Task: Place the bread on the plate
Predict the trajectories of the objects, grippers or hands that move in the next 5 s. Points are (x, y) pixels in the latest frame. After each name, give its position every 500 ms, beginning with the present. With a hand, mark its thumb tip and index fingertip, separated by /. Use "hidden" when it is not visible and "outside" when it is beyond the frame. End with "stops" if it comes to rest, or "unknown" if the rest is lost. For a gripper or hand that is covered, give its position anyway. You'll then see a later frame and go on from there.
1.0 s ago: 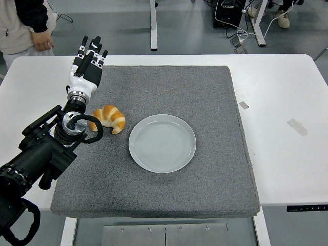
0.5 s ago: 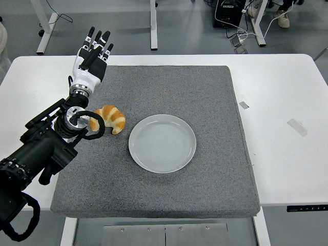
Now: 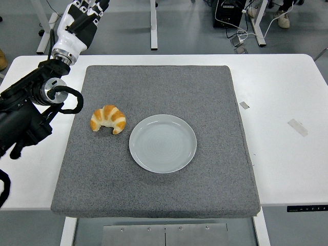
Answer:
croissant: (108, 118) (108, 118) (108, 118) (108, 118) (108, 118) (108, 118) (109, 118) (105, 120) (108, 112) (118, 80) (139, 49)
black and white robot hand: (95, 16)/(107, 0) (135, 54)/(136, 11) (107, 110)/(132, 69) (88, 116)/(118, 81) (94, 127)/(125, 95) (99, 132)/(129, 105) (102, 134)/(128, 112) (108, 131)/(124, 122) (112, 121)/(126, 113) (123, 89)/(137, 80) (145, 60)/(161, 51)

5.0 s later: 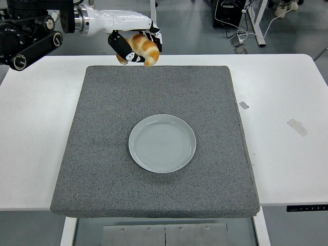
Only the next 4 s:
croissant: (139, 49) (186, 81) (177, 117) (163, 133) (158, 141) (162, 142) stops
black and white robot hand: (145, 60)/(161, 51) (190, 93)/(208, 86) (180, 128)/(197, 124) (165, 144)/(181, 141) (159, 151)/(176, 148) (160, 152)/(195, 138) (175, 136)/(210, 104) (153, 72)/(165, 39) (111, 45)/(121, 33)
bystander's hand: outside outside (42, 7)/(39, 11) (44, 28)/(40, 33) outside outside outside outside outside

